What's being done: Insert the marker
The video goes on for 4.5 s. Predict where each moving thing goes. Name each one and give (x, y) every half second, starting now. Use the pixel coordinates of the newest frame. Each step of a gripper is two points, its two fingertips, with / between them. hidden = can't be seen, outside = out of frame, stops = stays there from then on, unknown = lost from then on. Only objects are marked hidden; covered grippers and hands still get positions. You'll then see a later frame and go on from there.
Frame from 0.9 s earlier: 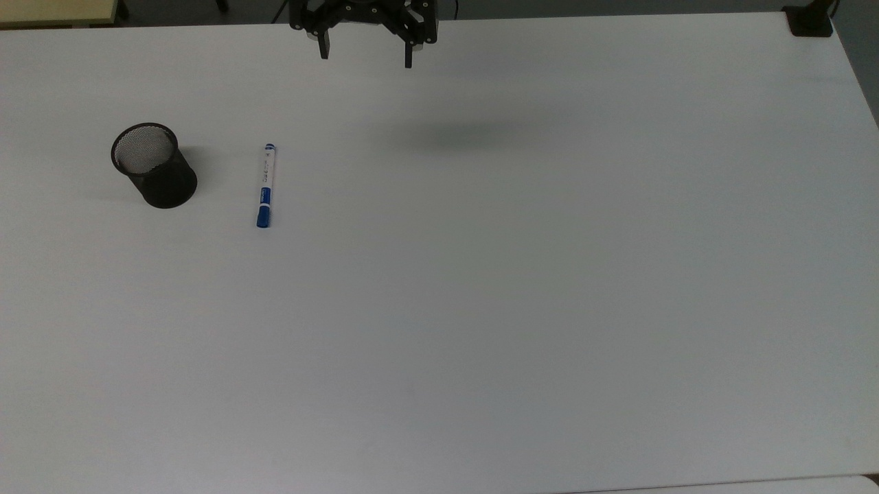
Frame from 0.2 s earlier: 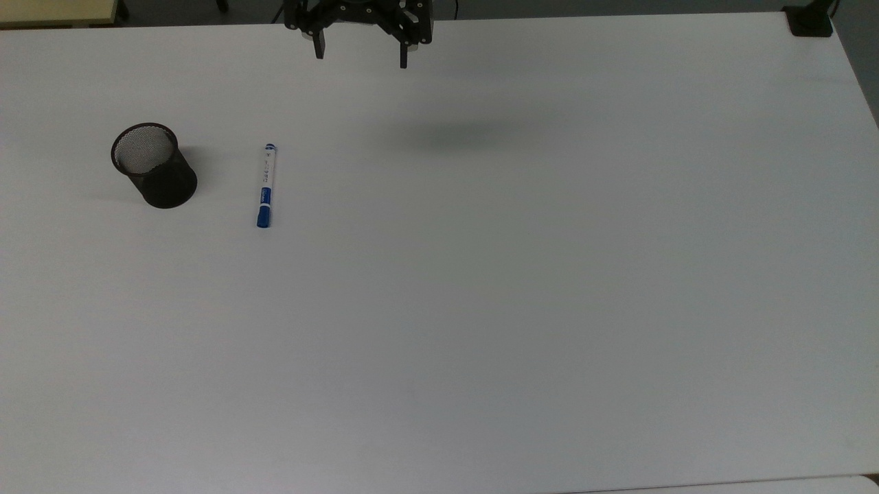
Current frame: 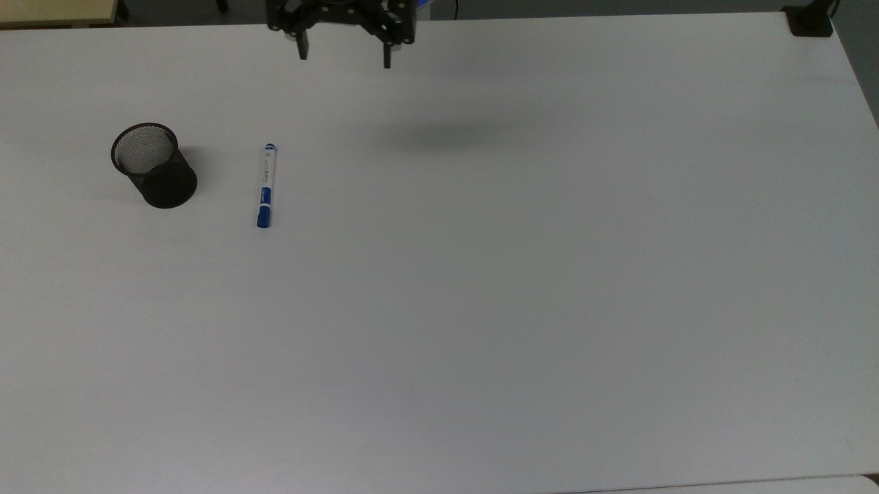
blue and white marker: (266, 185) (266, 185) (266, 185) (266, 185) (268, 185) (274, 189) (193, 169) (110, 157) (122, 165) (147, 167)
gripper: (308, 53)/(384, 61) (213, 69)/(286, 74) (213, 154)/(275, 160) (229, 198)/(276, 201) (260, 208)/(273, 209) (263, 210)/(274, 211) (200, 192)/(212, 195) (85, 170)/(97, 175) (99, 178)/(110, 183) (95, 158)/(141, 177)

